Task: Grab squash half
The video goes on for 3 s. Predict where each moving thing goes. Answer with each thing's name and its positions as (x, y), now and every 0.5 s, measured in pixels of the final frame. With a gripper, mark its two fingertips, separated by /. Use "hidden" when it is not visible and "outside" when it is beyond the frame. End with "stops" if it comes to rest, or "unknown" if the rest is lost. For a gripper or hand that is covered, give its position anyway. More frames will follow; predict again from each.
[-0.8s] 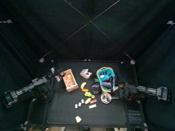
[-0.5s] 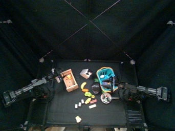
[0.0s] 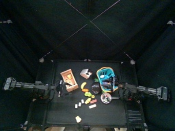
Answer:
left gripper: (72, 86)/(69, 94) (75, 101)/(70, 108) (78, 113)/(72, 120) (80, 116)/(74, 122) (81, 117)/(75, 124) (80, 116)/(75, 123) (80, 116)/(76, 121)
right gripper: (102, 81)/(102, 85) (102, 82)/(101, 86) (102, 83)/(101, 87) (101, 84)/(101, 87) stops

